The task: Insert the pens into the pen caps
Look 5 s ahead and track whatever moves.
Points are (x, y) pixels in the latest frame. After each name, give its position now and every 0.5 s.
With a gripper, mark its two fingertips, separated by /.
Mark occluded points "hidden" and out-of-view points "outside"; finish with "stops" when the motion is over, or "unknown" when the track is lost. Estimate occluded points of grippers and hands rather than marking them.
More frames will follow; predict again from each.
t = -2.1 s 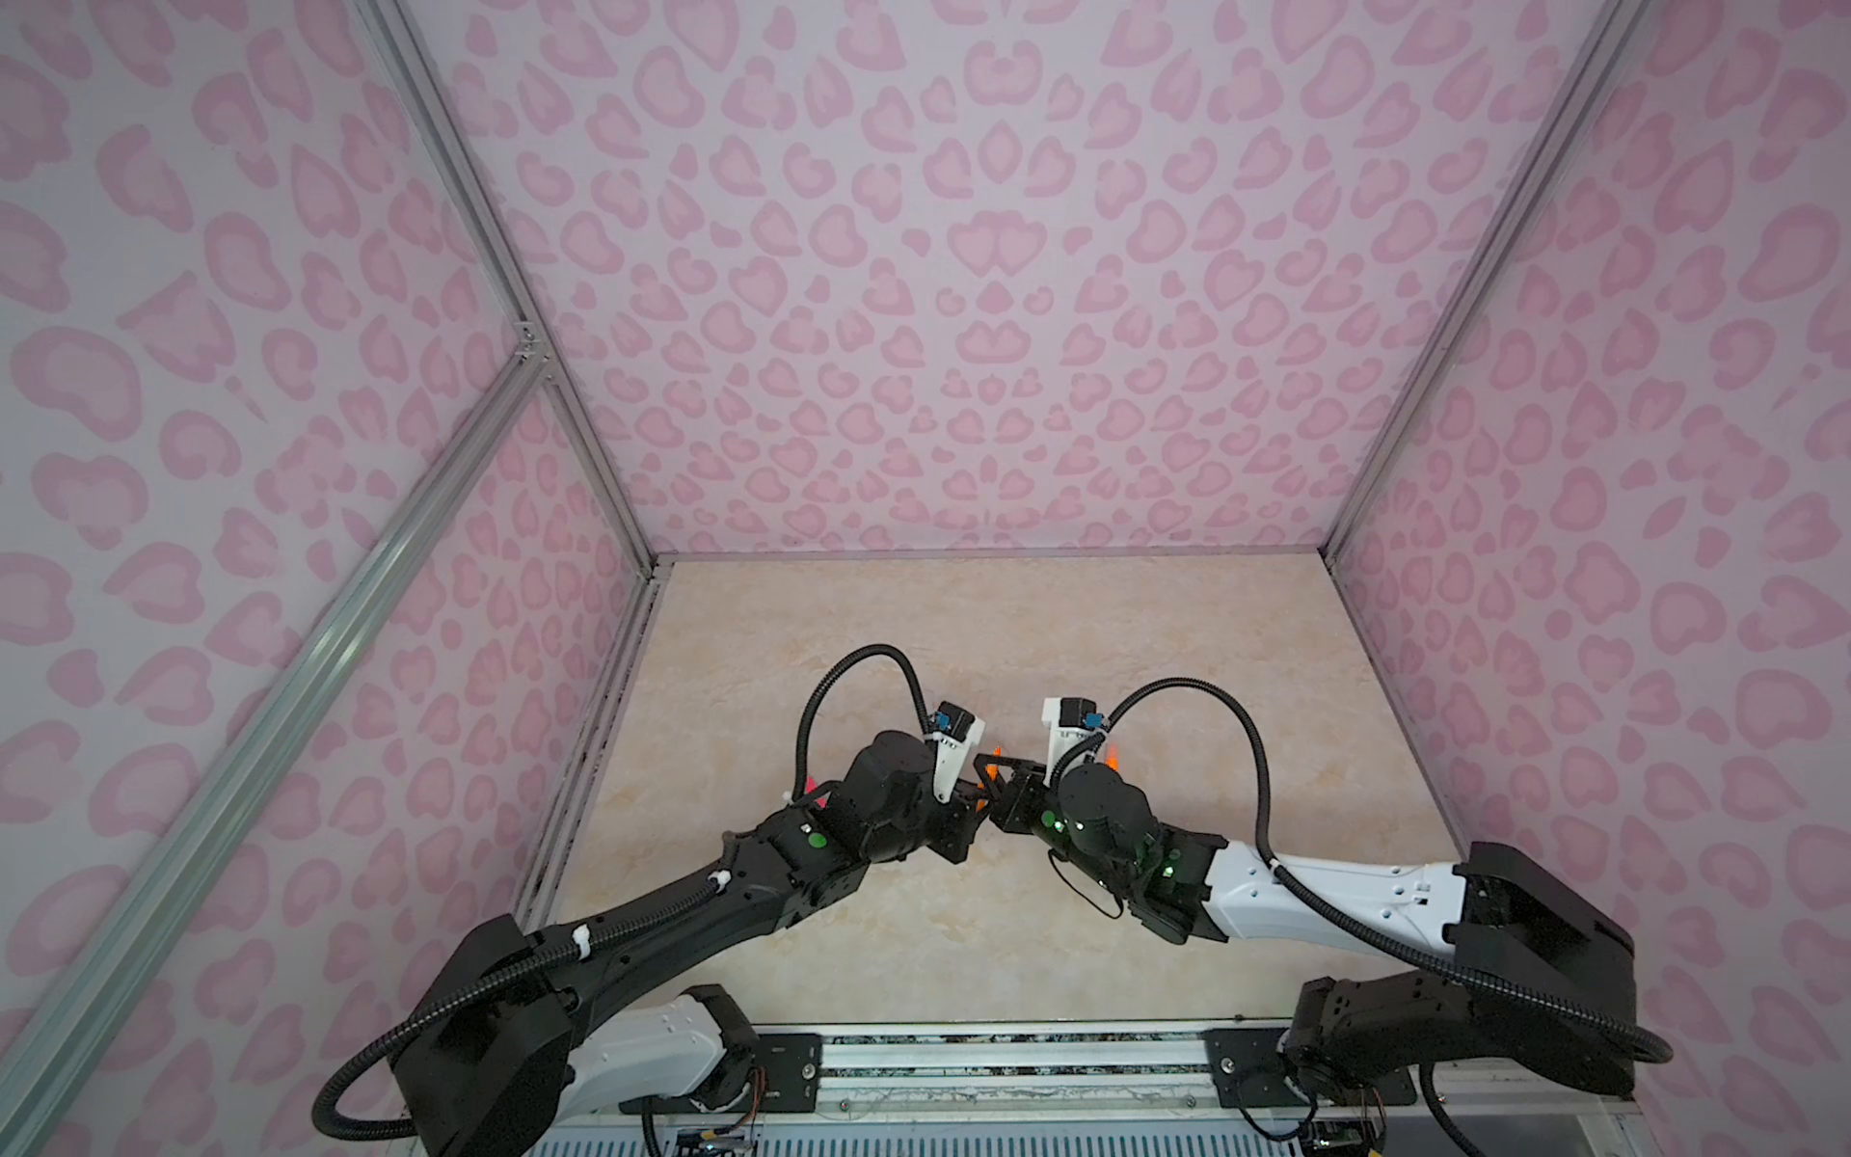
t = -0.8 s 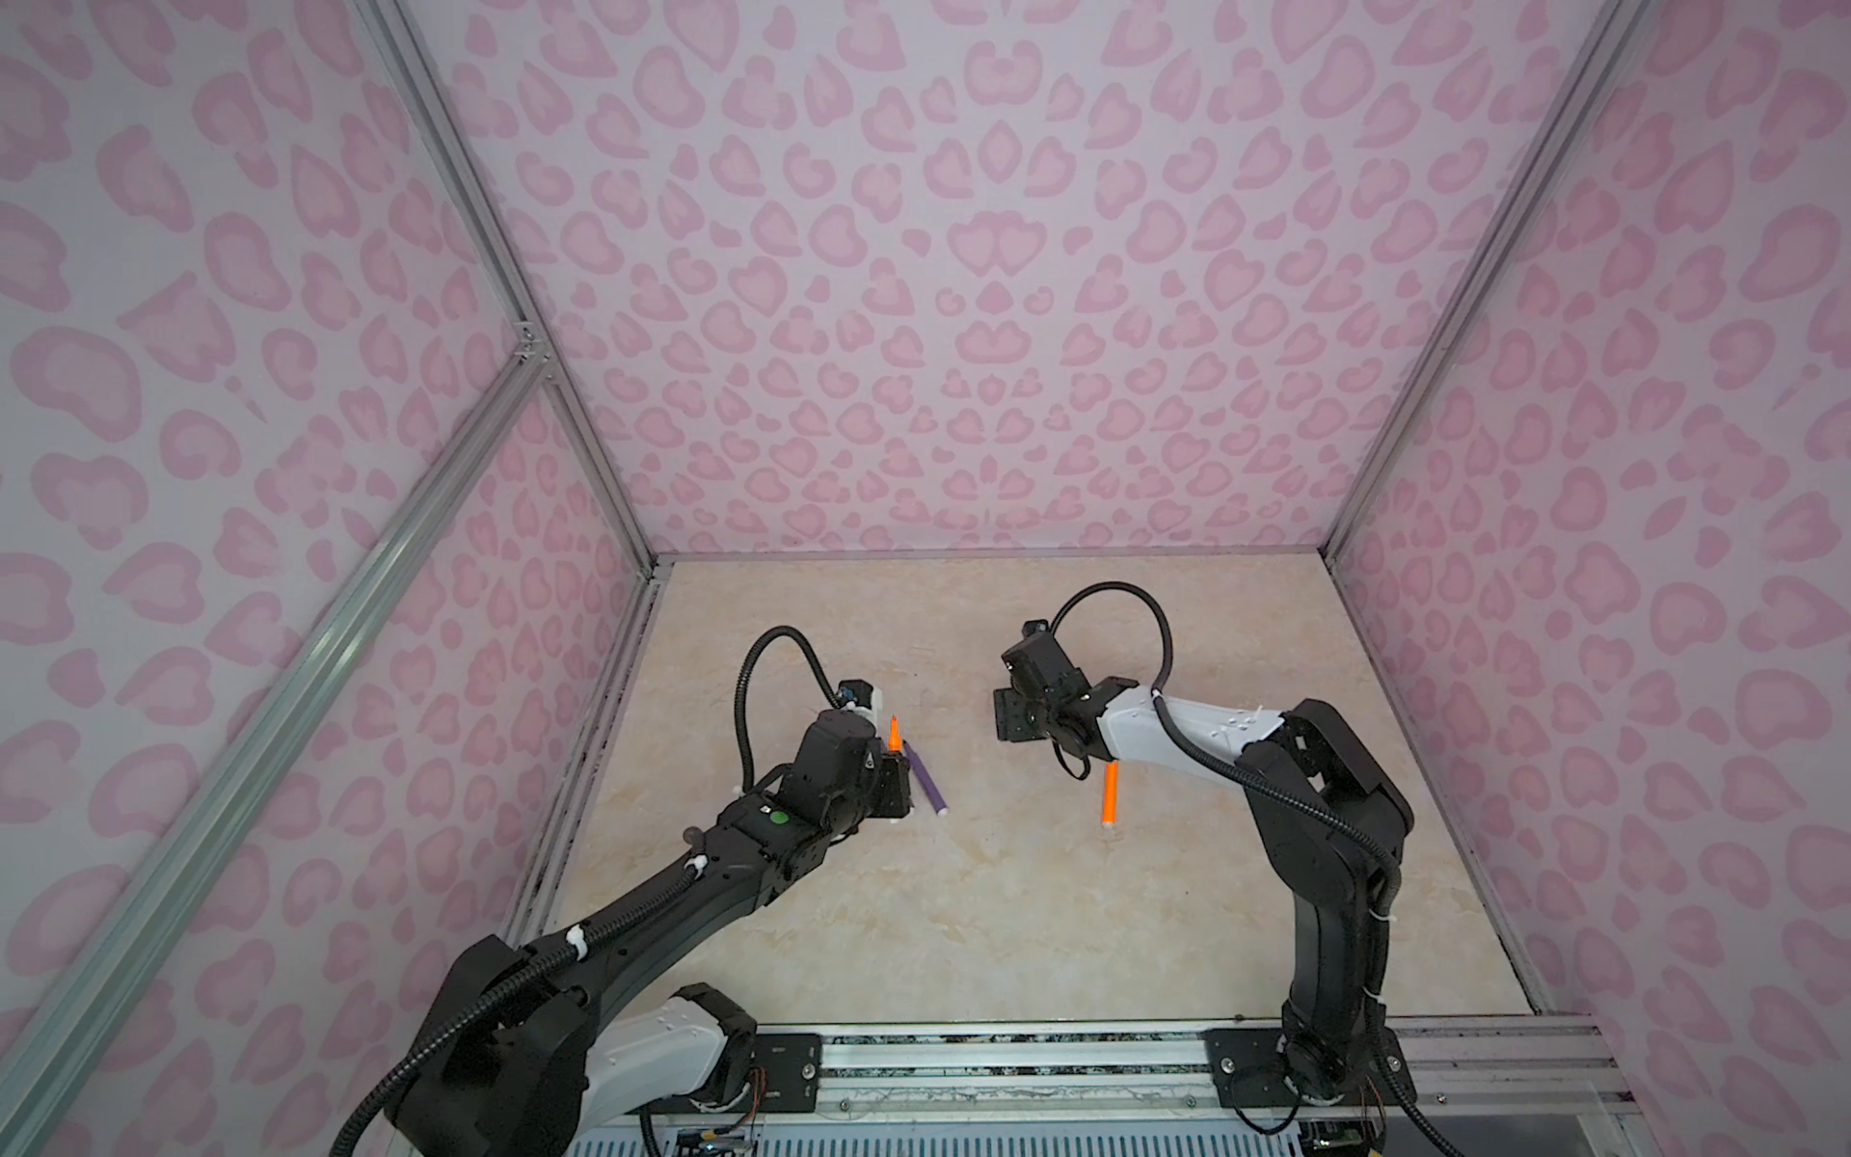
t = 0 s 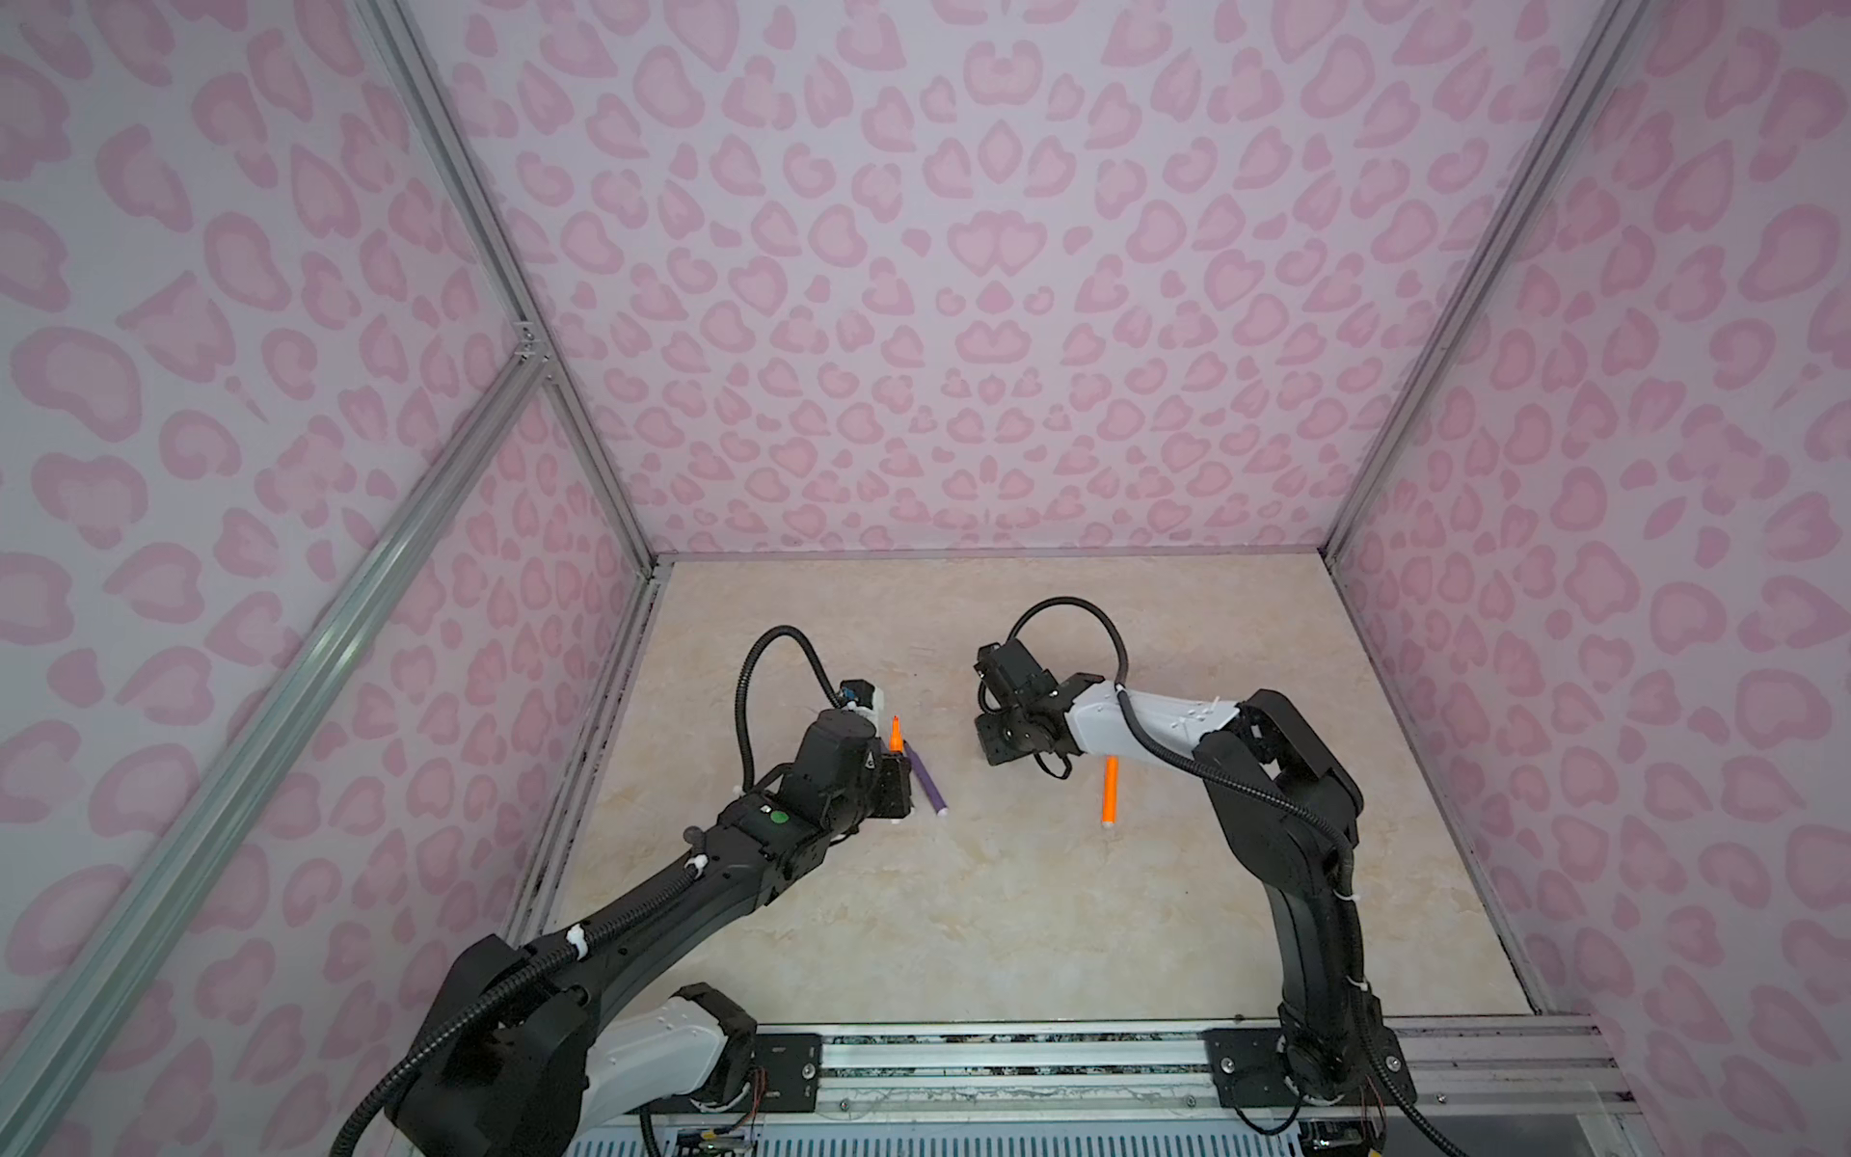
orange pen: (894, 761) (894, 761) (894, 761) (896, 762) (941, 785) (1023, 831) (1032, 836) (1032, 836) (1029, 832) (1022, 830) (1008, 830)
clear pen cap: hidden hidden hidden hidden hidden (1073, 727) (1072, 739) (1070, 746) (1063, 752) (1051, 759) (1034, 762)
robot's left gripper: (900, 764)/(908, 764) (900, 765)/(908, 765) (900, 764)/(908, 764) (901, 764)/(908, 764) (957, 780)/(964, 782) (1032, 826)/(1038, 831) (1045, 838)/(1051, 843) (1044, 834)/(1050, 840) (1039, 830)/(1046, 835) (1029, 825)/(1035, 830) (1016, 824)/(1022, 829)
robot's right gripper: (985, 740)/(1010, 731) (986, 737)/(1002, 731) (985, 733)/(998, 728) (988, 736)/(999, 732) (1034, 731)/(1042, 730) (1078, 723)/(1083, 725) (1071, 739)/(1076, 741) (1073, 741)/(1078, 743) (1063, 749)/(1068, 751) (1056, 754)/(1061, 756) (1033, 760)/(1038, 762)

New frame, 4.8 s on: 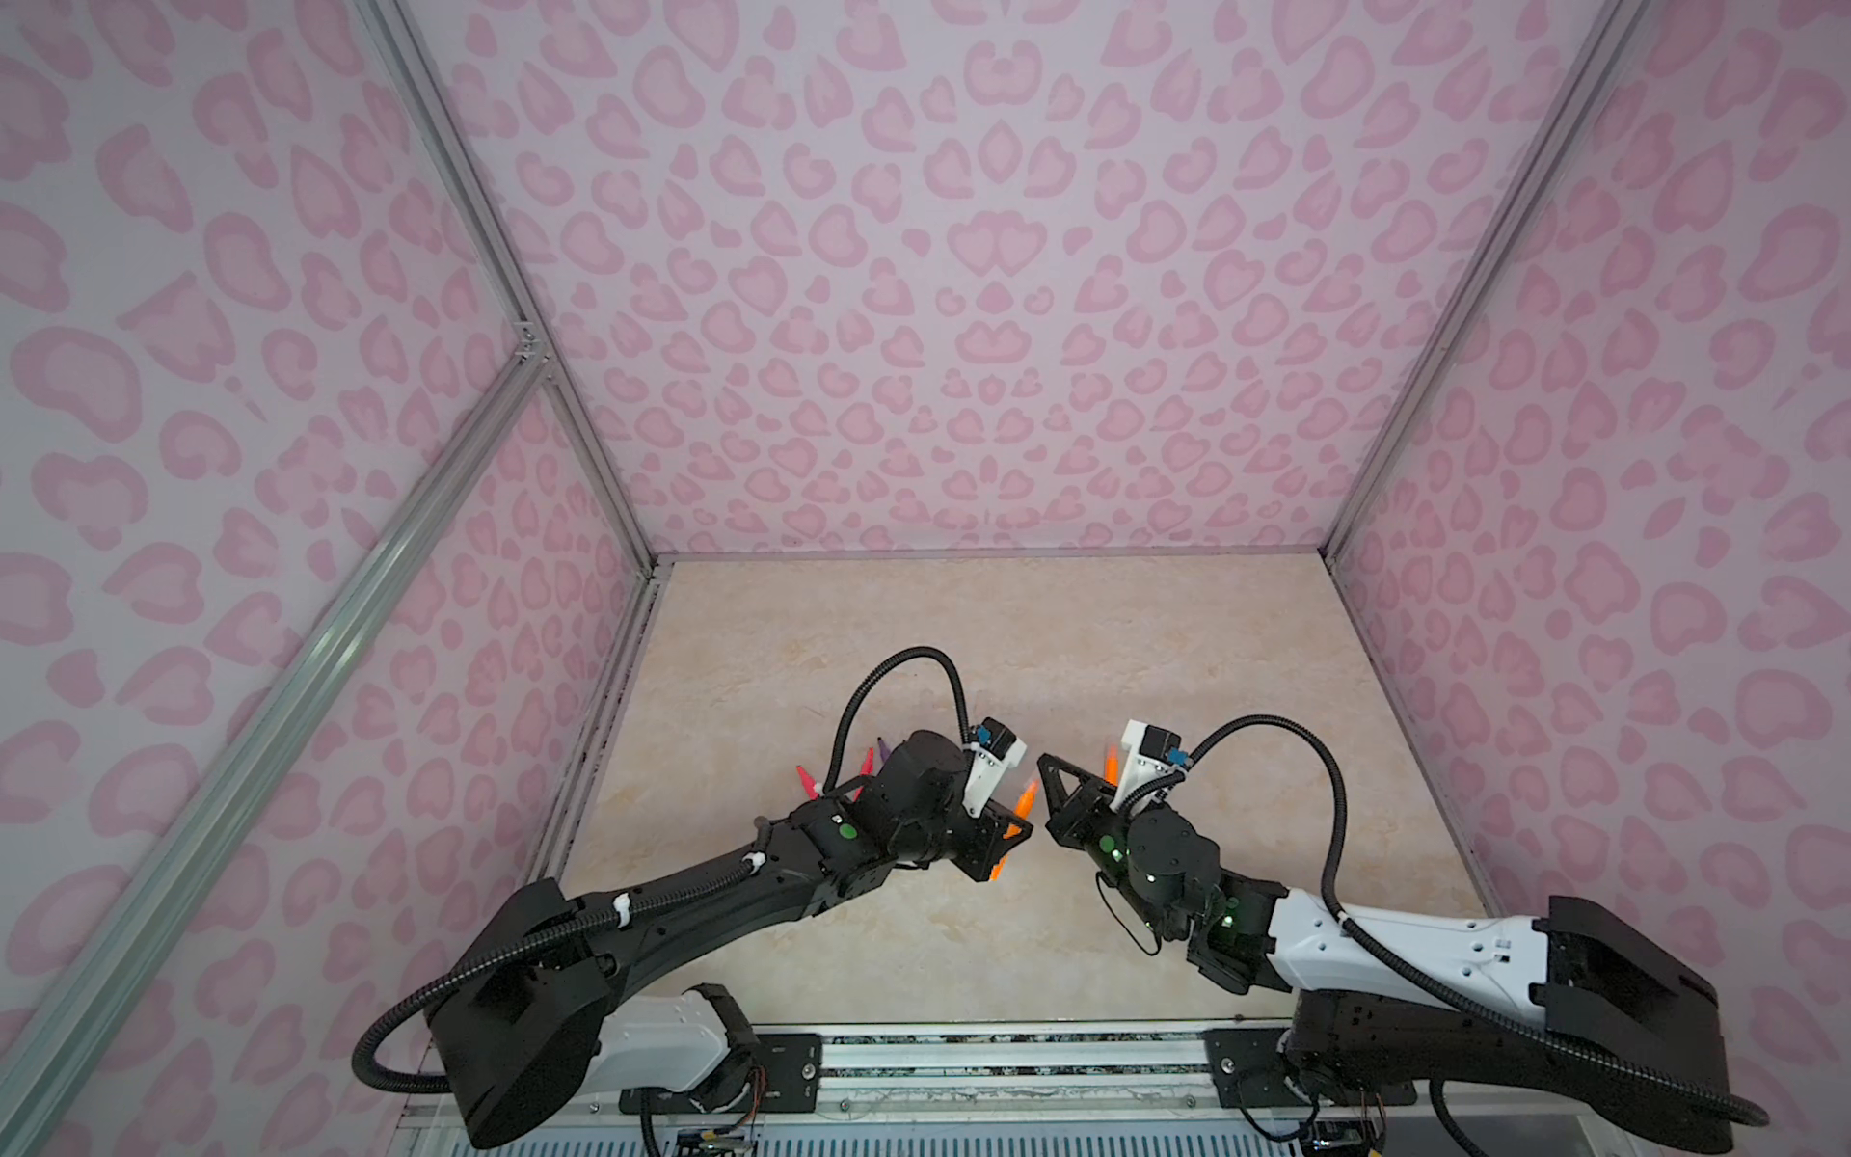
orange pen: (1015, 830) (1001, 830) (992, 821) (989, 816) (1006, 836) (1009, 836) (1004, 836) (999, 831) (1002, 814) (995, 821) (985, 855)
clear pen cap: (1041, 764) (1027, 761) (1006, 752) (1001, 749) (1012, 749) (1014, 742) (1007, 740) (1001, 733) (1011, 720) (1006, 737) (1006, 798)
robot's right gripper: (1041, 761)/(1046, 763) (1027, 760)/(1031, 761) (1006, 749)/(1011, 750) (1000, 746)/(1005, 746) (1005, 742)/(1017, 742) (1013, 737)/(1017, 737) (1001, 739)/(1005, 739) (986, 732)/(990, 731) (1012, 716)/(1015, 714) (993, 720)/(997, 719) (989, 762)/(993, 759)

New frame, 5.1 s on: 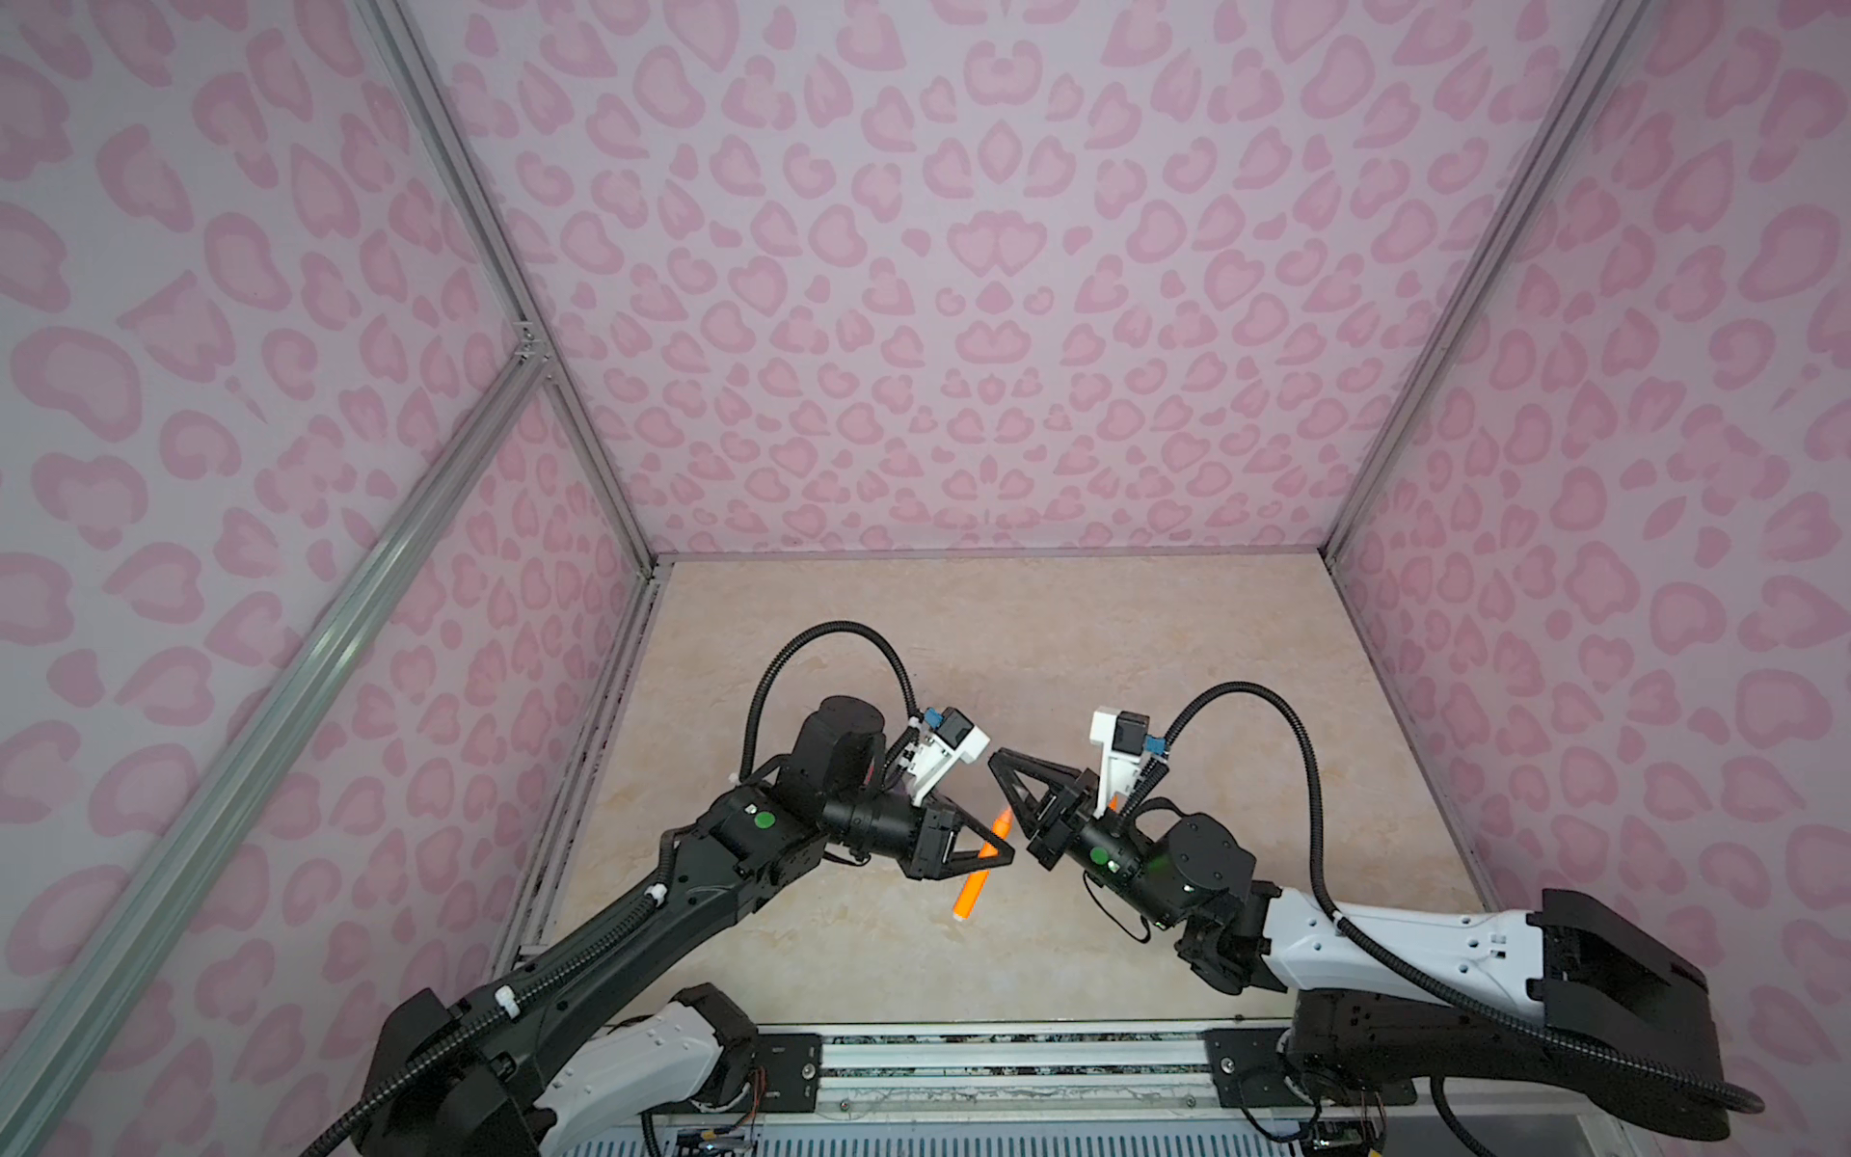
orange pen: (983, 862) (957, 794) (965, 747) (1042, 741) (1078, 776) (1089, 790) stops
clear pen cap: (1006, 810) (975, 744) (954, 700) hidden hidden hidden hidden (1099, 761) stops
robot's left gripper: (1004, 840)/(1008, 843) (973, 759)/(980, 761) (960, 743)/(969, 743) (1048, 735)/(1057, 734) (1087, 781)/(1096, 781) (1092, 775)/(1100, 775) (1092, 773)/(1112, 773) (1029, 735)/(1060, 735) (810, 739)/(884, 714) (836, 763)/(900, 732) (899, 787)/(943, 773)
robot's right gripper: (988, 768)/(992, 765) (972, 777)/(1004, 761) (1091, 703)/(1144, 712) (1141, 678)/(1211, 714) (1171, 679)/(1236, 722) (1163, 689)/(1227, 725) (1165, 692)/(1227, 728) (1139, 696)/(1204, 721) (1102, 698)/(1169, 712) (1077, 697)/(1145, 708) (1075, 701)/(1144, 711)

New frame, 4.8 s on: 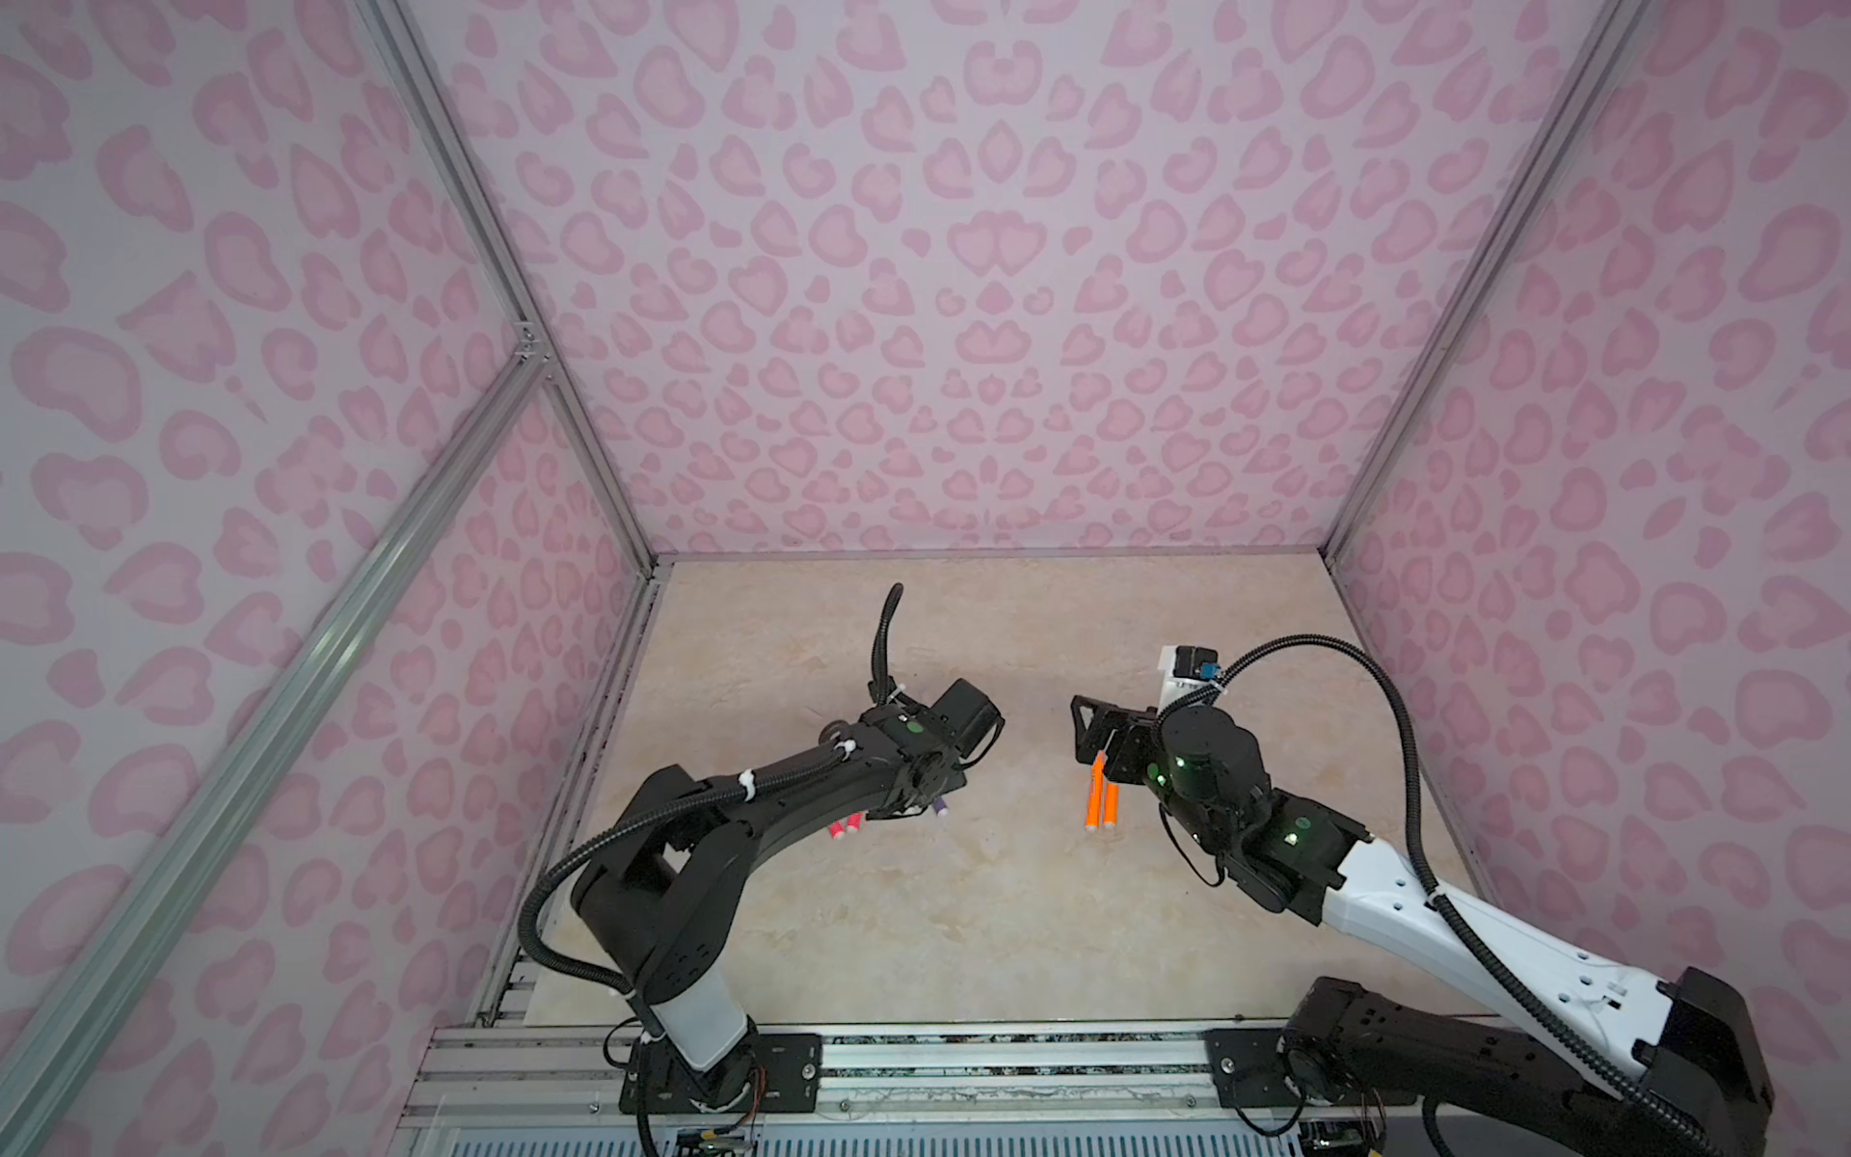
purple pen: (925, 778) (925, 778) (925, 778) (925, 778) (927, 780) (934, 779) (966, 776) (1015, 772) (1044, 769) stops
robot's left gripper: (883, 785)/(933, 767) (908, 788)/(937, 781) (912, 785)/(934, 780) (916, 783)/(931, 780) (915, 778)/(931, 774) (927, 777)/(929, 776) (1018, 761)/(1024, 762) (1052, 760)/(1058, 764) stops
robot's right gripper: (1075, 701)/(1144, 711) (1075, 701)/(1144, 711) (1080, 700)/(1149, 711) (1078, 702)/(1146, 713) (1076, 702)/(1145, 713) (1078, 704)/(1146, 717) (1067, 718)/(1114, 738) (1071, 723)/(1108, 740) (1046, 726)/(1072, 735) (1052, 729)/(1055, 729) (1045, 731)/(1050, 732)

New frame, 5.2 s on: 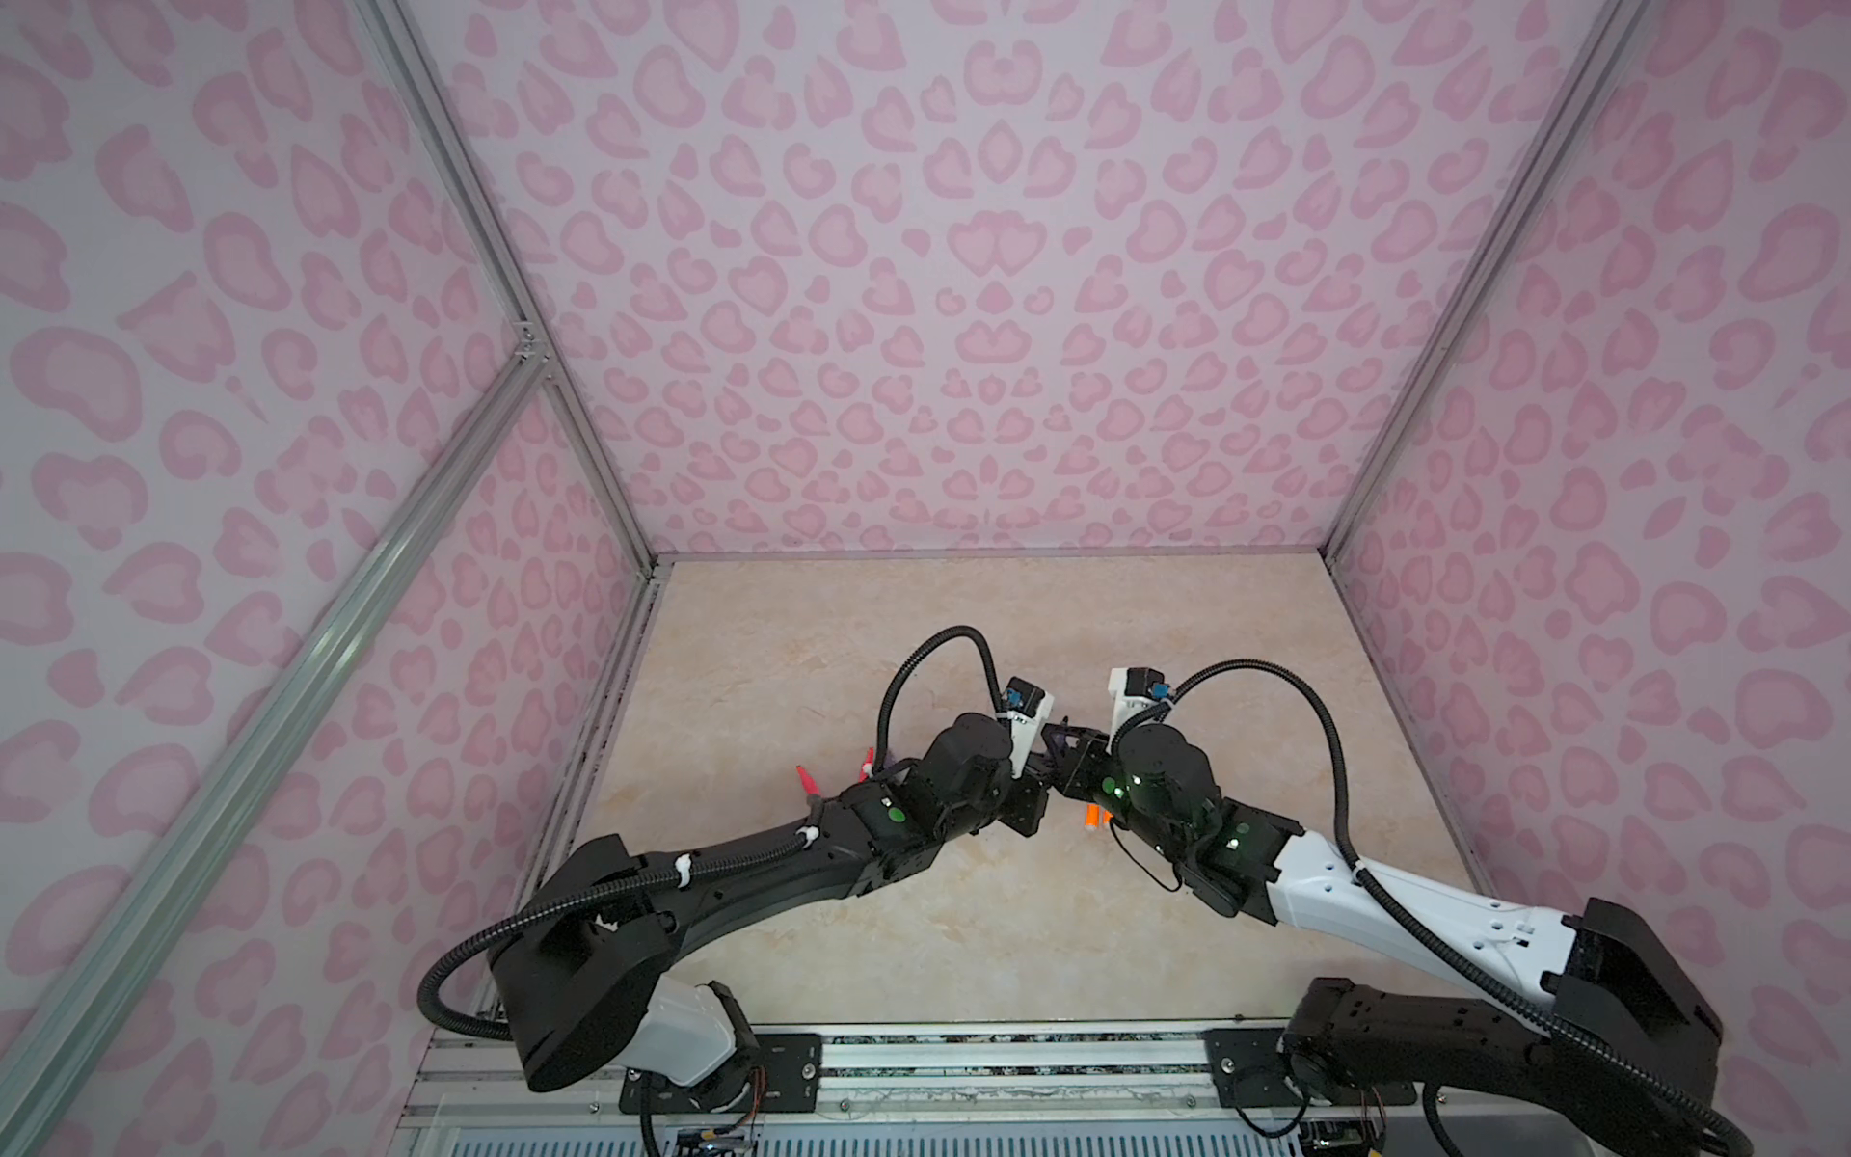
purple pen: (1044, 769) (975, 740) (931, 733) (888, 725) (884, 724) (890, 728) (891, 729) (899, 729) (908, 729) (918, 729) (954, 731)
robot's left gripper: (1055, 766)/(1057, 767) (982, 738)/(989, 740) (892, 709)/(900, 709) (882, 718)/(890, 717) (887, 720)/(894, 720) (890, 723)/(898, 723) (892, 724)/(900, 724) (893, 723)/(900, 723) (893, 723)/(901, 723) (916, 723)/(924, 723) (955, 714)/(961, 716)
robot's right gripper: (1044, 731)/(1050, 732) (1038, 718)/(1088, 734) (1028, 687)/(1075, 700) (960, 672)/(994, 672) (971, 693)/(999, 689) (969, 694)/(995, 691) (970, 701)/(993, 699) (968, 698)/(989, 696) (971, 697)/(982, 696) (999, 682)/(1009, 682) (1074, 684)/(1083, 685)

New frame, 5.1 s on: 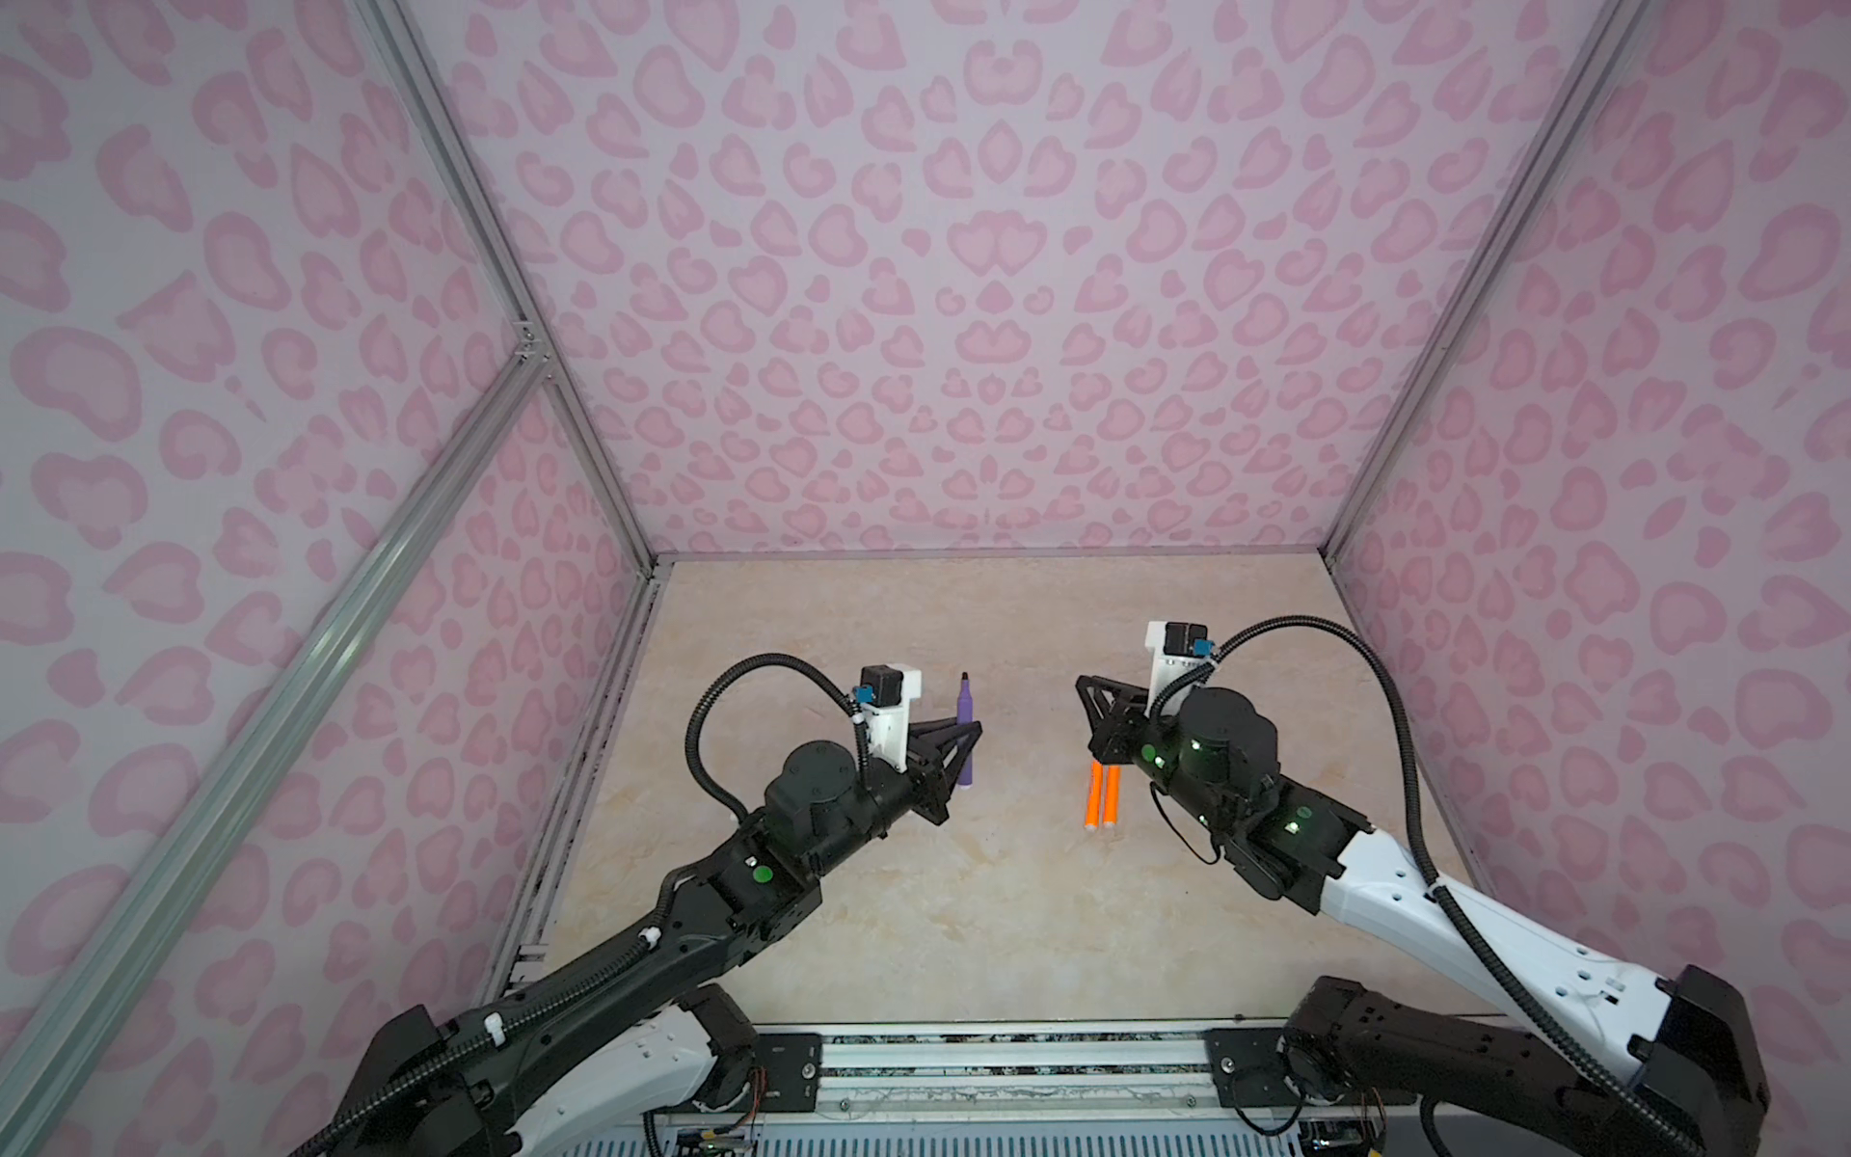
purple pen: (963, 732) (1033, 771) (1043, 778) (1038, 775) (1035, 774) (1032, 772) (1029, 772) (1024, 777) (1019, 788) (1013, 798) (1009, 801)
robot's left gripper: (971, 723)/(978, 726) (1049, 772)/(1054, 777) (1053, 772)/(1058, 777) (1047, 769)/(1052, 774) (1043, 766)/(1048, 771) (1041, 766)/(1046, 771) (1040, 766)/(1046, 771) (1033, 767)/(1039, 772) (1026, 777)/(1032, 782) (1022, 782)/(1027, 786) (1020, 793)/(1024, 797)
robot's right gripper: (1081, 681)/(1088, 681) (1095, 653)/(1101, 653) (1058, 671)/(1063, 671) (1050, 689)/(1056, 689) (1065, 678)/(1072, 678) (1053, 686)/(1060, 687) (1046, 689)/(1053, 690) (1040, 707)/(1046, 708) (1033, 728)/(1039, 728) (1027, 734)/(1032, 733) (1030, 749)/(1034, 748)

